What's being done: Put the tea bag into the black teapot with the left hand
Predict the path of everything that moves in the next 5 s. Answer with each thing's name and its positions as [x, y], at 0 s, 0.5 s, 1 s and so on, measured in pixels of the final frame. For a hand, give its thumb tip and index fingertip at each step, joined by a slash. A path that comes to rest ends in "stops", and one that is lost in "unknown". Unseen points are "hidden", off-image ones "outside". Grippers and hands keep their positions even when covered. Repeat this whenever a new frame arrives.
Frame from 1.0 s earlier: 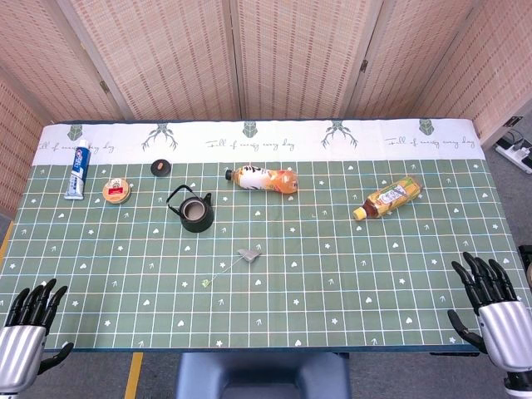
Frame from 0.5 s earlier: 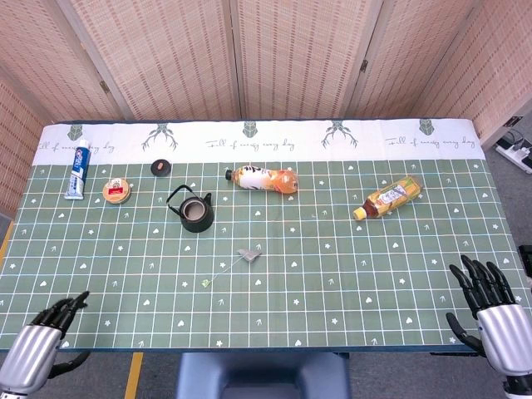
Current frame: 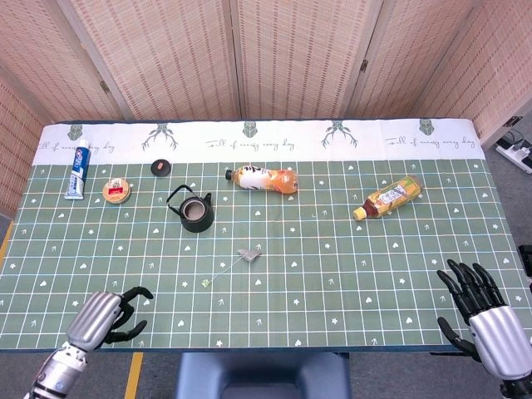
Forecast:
pyramid tea bag with string and tag: [249, 255] [249, 255] [249, 255] [249, 255] [249, 255] [249, 255] [249, 255] [249, 255] [249, 255] [216, 262] [204, 239]
left robot hand: [145, 322]/[152, 298] [179, 296]/[184, 285] [195, 290]/[199, 278] [198, 288]/[201, 272] [202, 289]/[204, 276] [205, 288]/[205, 278] [205, 286]/[207, 278] [204, 288]/[204, 282] [201, 277]/[201, 272] [198, 243]/[197, 237] [203, 220]/[201, 214]
right robot hand: [440, 318]/[439, 271] [439, 319]/[438, 271] [440, 319]/[439, 273] [438, 319]/[437, 273] [441, 322]/[439, 276] [441, 323]/[441, 277] [442, 322]/[441, 277] [443, 323]/[442, 277] [441, 323]/[440, 277] [446, 321]/[446, 275] [452, 310]/[458, 263]

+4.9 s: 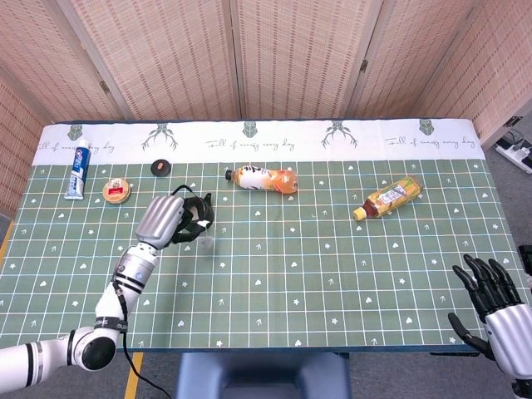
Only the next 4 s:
pyramid tea bag with string and tag: [205, 241] [199, 229] [195, 207] [196, 210] stops
left robot hand: [205, 224]/[202, 219] [194, 202]/[194, 195] [191, 185]/[192, 179] [188, 195]/[187, 189] [185, 224]/[189, 217] [182, 249]/[190, 233] [177, 254]/[182, 216] [129, 273]/[130, 222] [62, 314]/[47, 262]
right robot hand: [451, 313]/[455, 267] [460, 298]/[469, 248] [464, 283]/[476, 234] [462, 285]/[472, 235] [458, 286]/[467, 237] [454, 287]/[461, 239] [454, 289]/[462, 240] [449, 294]/[454, 246] [440, 301]/[441, 253]

